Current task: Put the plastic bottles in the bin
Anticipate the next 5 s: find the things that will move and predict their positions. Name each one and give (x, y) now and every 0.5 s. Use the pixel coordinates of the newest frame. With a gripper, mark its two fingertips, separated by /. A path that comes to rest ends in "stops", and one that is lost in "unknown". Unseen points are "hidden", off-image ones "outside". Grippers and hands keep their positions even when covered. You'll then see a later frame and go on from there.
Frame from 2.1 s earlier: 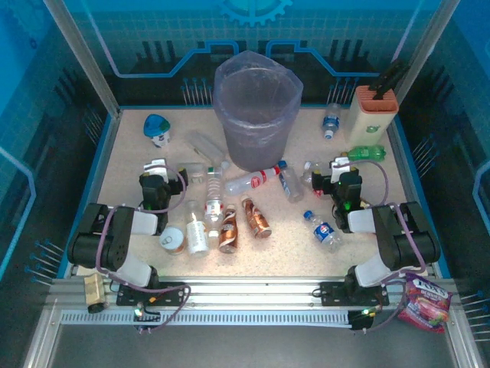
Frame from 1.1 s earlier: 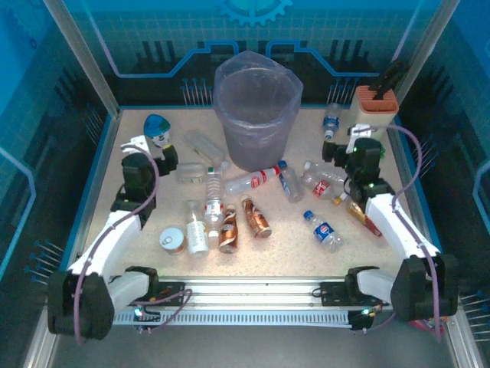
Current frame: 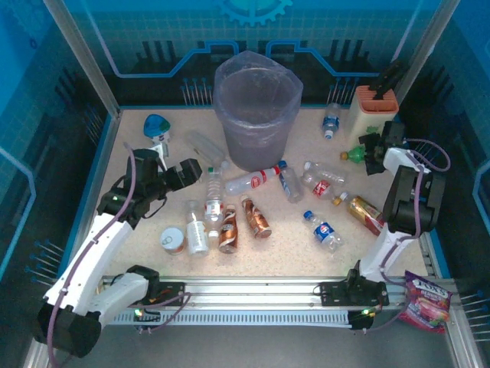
green bottle: (365, 154) (365, 156) (366, 153) (345, 108) (291, 81) (256, 94) (250, 110) hidden hidden hidden hidden
robot's left gripper: (173, 177)/(197, 167) (171, 175)/(196, 165) (176, 173)/(199, 163) (188, 171)/(207, 162) (190, 172)/(209, 163) (188, 177)/(209, 167) stops
robot's right gripper: (363, 144)/(368, 165) (360, 149)/(364, 166) (363, 146)/(368, 160) (338, 107)/(351, 117) (272, 80)/(288, 80) (248, 101)/(262, 97) (241, 112)/(260, 105) (242, 103)/(265, 93) (303, 71)/(332, 69) (310, 113)/(334, 113) (318, 125)/(339, 127)

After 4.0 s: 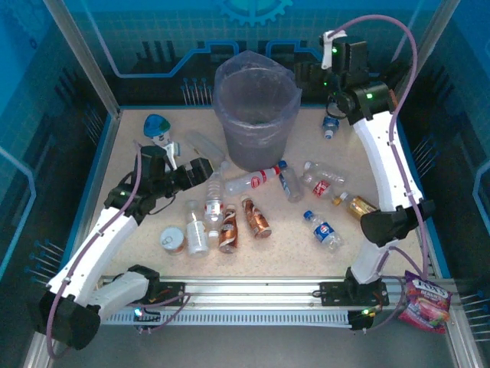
blue-label bottle with white cap: (331, 120) (331, 120) (331, 120) (331, 120) (330, 120) (340, 113) (338, 85) (304, 91) (261, 101) hidden hidden
robot's left gripper: (189, 178)/(210, 168) (189, 178)/(210, 168) (188, 178)/(210, 168) (189, 175)/(210, 165) (188, 175)/(210, 165) (188, 175)/(210, 165) (188, 179)/(210, 167) (181, 193)/(204, 181) (166, 210)/(191, 199) (159, 223)/(185, 212) (163, 218)/(189, 207)
robot's right gripper: (301, 70)/(331, 68) (310, 112)/(334, 112) (318, 126)/(339, 127) (319, 128)/(339, 131) (322, 129)/(335, 131) (332, 122)/(344, 125) (333, 102)/(347, 104) (273, 98)/(287, 95) (254, 117)/(266, 113) (250, 121)/(268, 115) (247, 120)/(273, 110)

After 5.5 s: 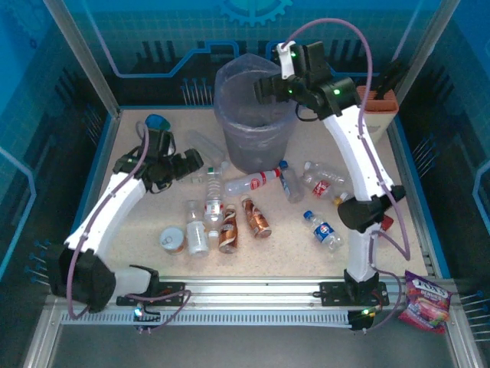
clear square bottle: (207, 149) (207, 149) (207, 149) (207, 149) (205, 149) (193, 132) (204, 108) (215, 81) (232, 89) (250, 97) (261, 105)
robot's left gripper: (173, 177)/(198, 164) (188, 147)/(207, 134) (189, 149)/(207, 133) (195, 154)/(207, 141) (195, 151)/(204, 141) (182, 131)/(191, 120) (157, 101)/(168, 91) (207, 68)/(223, 65) (242, 73)/(257, 72) (249, 96)/(262, 97) (246, 100)/(269, 100)
robot's right gripper: (260, 88)/(290, 80) (299, 124)/(328, 120) (314, 156)/(340, 156) (318, 163)/(343, 164) (320, 166)/(346, 169) (326, 167)/(350, 173) (324, 168)/(347, 174) (321, 171)/(342, 178) (320, 172)/(339, 180) (327, 173)/(349, 184) (345, 173)/(366, 192)

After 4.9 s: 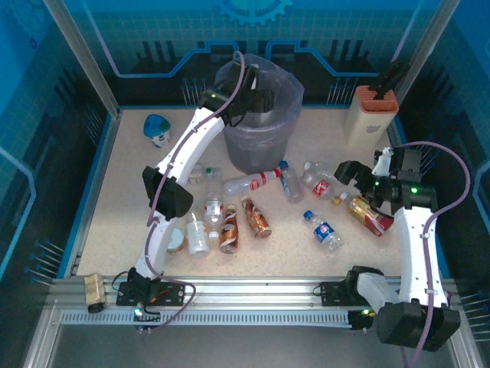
clear square bottle: (261, 102) (258, 116) (256, 127) (256, 127) (256, 127) (256, 127) (256, 127) (256, 127) (256, 127) hidden hidden
gold and red bottle: (368, 215) (368, 215) (368, 215) (369, 213) (369, 213) (374, 205) (388, 187) (355, 131) (303, 87) (276, 95) (253, 110)
robot's left gripper: (246, 100)/(267, 100) (244, 93)/(267, 93) (207, 97)/(234, 96) (177, 160)/(204, 158) (177, 185)/(201, 178) (178, 202)/(199, 190) (174, 204)/(196, 192) (174, 205)/(197, 194) (179, 205)/(200, 194) (175, 224)/(196, 215) (180, 234)/(200, 226)
robot's right gripper: (338, 173)/(359, 188) (364, 180)/(379, 206) (372, 195)/(376, 223) (373, 201)/(374, 228) (372, 204)/(372, 229) (376, 205)/(377, 223) (393, 179)/(394, 198) (370, 128)/(377, 143) (308, 82)/(320, 85) (256, 88)/(269, 83) (243, 111)/(257, 102)

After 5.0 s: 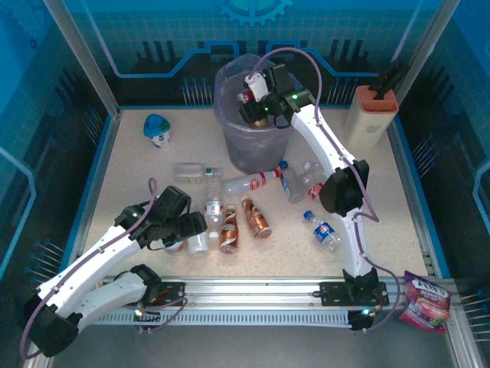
white-label bottle: (196, 229) (196, 229) (197, 229) (199, 228) (197, 229) (197, 228) (199, 206) (199, 172) (206, 128) (242, 75) (250, 79)
robot's left gripper: (181, 235)/(201, 227) (184, 242)/(204, 233) (187, 246)/(206, 236) (191, 243)/(211, 233) (186, 246)/(208, 236) (187, 248)/(207, 240) (192, 244)/(208, 238) (189, 215)/(206, 209) (198, 148)/(215, 146) (228, 98)/(245, 99) (236, 101)/(250, 102)
robot's right gripper: (243, 113)/(258, 103) (242, 118)/(263, 104) (250, 88)/(275, 74) (287, 114)/(312, 109) (303, 127)/(327, 127) (309, 126)/(332, 127) (309, 127)/(330, 129) (310, 125)/(330, 131) (300, 124)/(309, 139) (301, 128)/(307, 145) (328, 147)/(339, 163)

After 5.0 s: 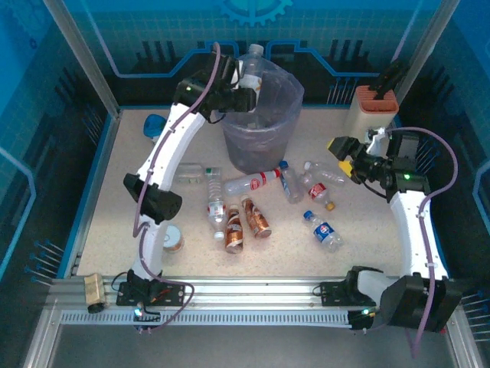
white-label bottle: (250, 79) (256, 98) (258, 119) (258, 123) stops
Pepsi bottle with blue cap: (323, 232) (323, 232) (323, 232) (323, 232) (323, 232) (322, 232) (322, 231) (323, 217) (321, 171) (318, 125) (288, 93)
robot's left gripper: (236, 101)/(250, 101) (238, 113)/(254, 114) (238, 111)/(259, 112) (237, 99)/(261, 100) (220, 91)/(246, 92) (193, 151)/(217, 150) (193, 188)/(215, 181) (196, 197)/(217, 188) (203, 211)/(223, 202) (201, 226)/(222, 219) (203, 226)/(223, 217)
robot's right gripper: (328, 147)/(339, 163) (328, 163)/(342, 179) (333, 178)/(353, 192) (318, 210)/(345, 216) (313, 227)/(341, 231) (310, 230)/(334, 233) (314, 230)/(330, 231) (316, 216)/(330, 218) (322, 180)/(337, 182) (317, 128)/(331, 129) (280, 92)/(292, 91)

